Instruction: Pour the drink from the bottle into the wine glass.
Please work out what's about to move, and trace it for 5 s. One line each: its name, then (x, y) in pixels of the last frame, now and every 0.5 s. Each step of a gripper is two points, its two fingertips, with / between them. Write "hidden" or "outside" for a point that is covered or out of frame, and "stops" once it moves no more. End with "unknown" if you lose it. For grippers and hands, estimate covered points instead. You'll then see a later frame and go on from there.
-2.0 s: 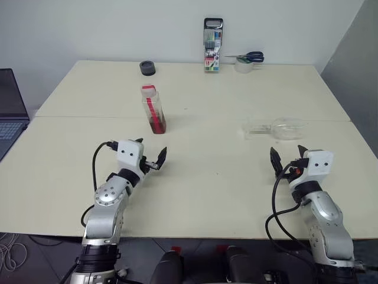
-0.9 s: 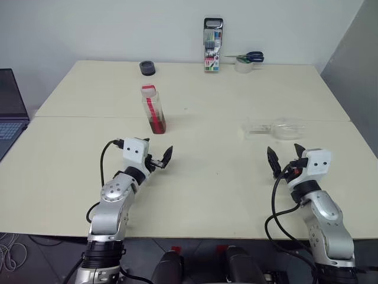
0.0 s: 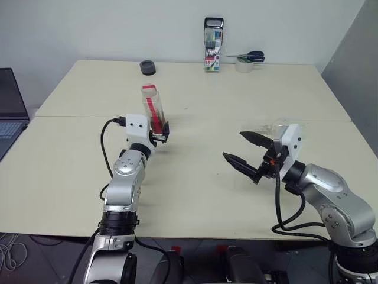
clear drink bottle with red stripe: (154, 111) (154, 111) (154, 111) (156, 111) (158, 112) (171, 120) (198, 136) (219, 151) (220, 150) (219, 149) (222, 147)
bottle cap with red stripe: (148, 90) (148, 90) (148, 90) (151, 90) (154, 91) (169, 99) (198, 117) (222, 132) (223, 132) (222, 131) (224, 128)
left gripper: (141, 119)/(168, 122) (141, 110)/(168, 112) (138, 102)/(165, 104) (142, 101)/(166, 102) (146, 100)/(166, 101) (164, 107)/(180, 111) (199, 126)/(208, 134) (229, 142)/(232, 153) (229, 141)/(232, 153) (229, 141)/(232, 151) (232, 137)/(236, 148)
right gripper: (223, 153)/(240, 133) (213, 149)/(227, 124) (212, 146)/(226, 121) (212, 145)/(226, 120) (213, 145)/(227, 120) (214, 142)/(230, 119) (214, 139)/(233, 118) (211, 134)/(233, 114) (211, 135)/(225, 122) (213, 140)/(223, 124) (224, 147)/(236, 120)

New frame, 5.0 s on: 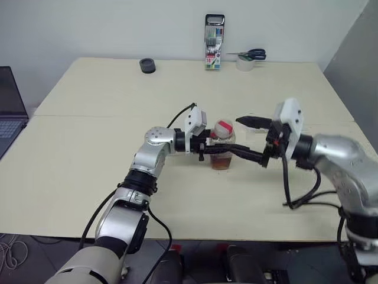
right gripper: (224, 147)/(236, 120) (215, 127)/(240, 113) (214, 125)/(230, 115) (211, 134)/(220, 119) (216, 133)/(229, 114) (213, 127)/(239, 112) (210, 124)/(233, 113) (210, 126)/(225, 116) (210, 128)/(226, 111) (209, 131)/(228, 106) (216, 133)/(235, 111)

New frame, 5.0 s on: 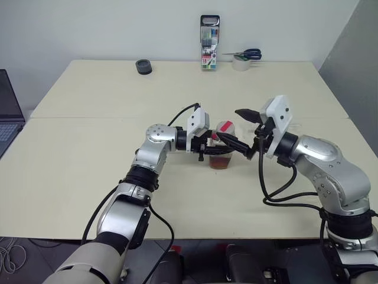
bottle cap with red stripe: (226, 128) (225, 128) (224, 124) (225, 125) (225, 126) (225, 127) (224, 127) (224, 127) (225, 127) (226, 125) (250, 138)
right gripper: (216, 133)/(235, 111) (223, 135)/(242, 114) (212, 134)/(231, 111) (214, 133)/(233, 111) (217, 133)/(237, 113) (221, 134)/(241, 114) (228, 134)/(248, 114) (223, 140)/(242, 118) (218, 135)/(233, 118) (216, 128)/(225, 116) (240, 138)/(250, 129)

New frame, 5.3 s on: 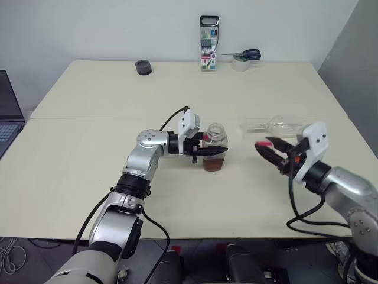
clear drink bottle with red stripe: (215, 147) (205, 137) (161, 110) (131, 114) (128, 116) (128, 116) (128, 116) (128, 116) (127, 116) (124, 117) (122, 118)
bottle cap with red stripe: (265, 146) (260, 175) (260, 175) hidden hidden hidden (260, 175) (260, 175) (259, 174) (257, 174) (255, 173)
left gripper: (224, 138)/(228, 149) (213, 125)/(218, 135) (157, 98)/(171, 102) (122, 102)/(141, 104) (120, 111)/(146, 115) (122, 124)/(149, 129) (134, 141)/(157, 149) (170, 144)/(183, 163) (191, 139)/(199, 162) (192, 140)/(199, 164) (193, 141)/(200, 165)
right gripper: (255, 144)/(266, 137) (246, 178)/(266, 166) (227, 157)/(246, 140) (190, 148)/(207, 128) (188, 147)/(205, 127) (192, 157)/(208, 137) (215, 164)/(233, 150) (245, 141)/(257, 142) (258, 122)/(263, 130) (258, 121)/(262, 129) (258, 119)/(260, 128)

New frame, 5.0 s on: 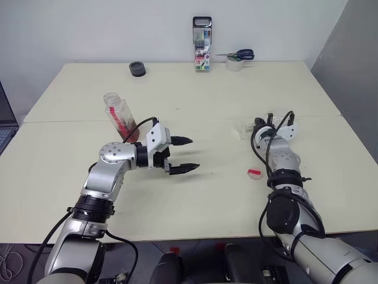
clear drink bottle with red stripe: (122, 118) (123, 118) (121, 119) (120, 120) (120, 120) (120, 120) (122, 119) (127, 117) (131, 117) (132, 114) (133, 114)
clear wine glass: (269, 127) (254, 117) (241, 119) (224, 120) (205, 121) (191, 122) (192, 122) (197, 122) (201, 122) stops
left gripper: (193, 141)/(200, 165) (192, 141)/(199, 164) (178, 139)/(191, 159) (166, 136)/(181, 155) (156, 133)/(173, 151) (150, 129)/(168, 146) (144, 137)/(165, 150) (129, 147)/(154, 153) (113, 141)/(141, 142) (110, 129)/(138, 131) (113, 127)/(141, 130)
right gripper: (258, 119)/(260, 128) (242, 120)/(247, 122) (230, 126)/(237, 126) (212, 131)/(223, 128) (191, 136)/(209, 129) (177, 141)/(199, 130) (195, 166)/(209, 147) (201, 174)/(213, 151) stops

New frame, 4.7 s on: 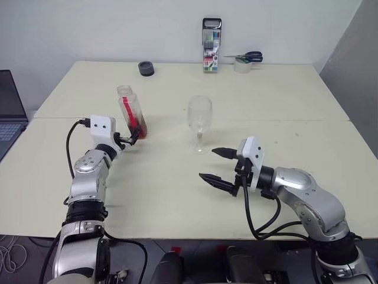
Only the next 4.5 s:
clear drink bottle with red stripe: (132, 113) (134, 114) (135, 114) (135, 114) (134, 114) (134, 113) (151, 103) (171, 91) (174, 88) (176, 85)
left gripper: (110, 126)/(139, 129) (115, 128)/(142, 131) (121, 130)/(149, 133) (128, 125)/(155, 127) (126, 121)/(149, 122) (125, 117)/(143, 118) (143, 104)/(158, 108) (164, 88)/(177, 96) (171, 78)/(177, 94) (174, 75)/(174, 92)
right gripper: (199, 174)/(211, 150) (200, 175)/(213, 150) (202, 178)/(214, 153) (203, 179)/(214, 154) (203, 178)/(214, 154) (202, 177)/(213, 153) (206, 158)/(221, 136) (211, 134)/(232, 115) (213, 131)/(233, 114) (211, 131)/(230, 112)

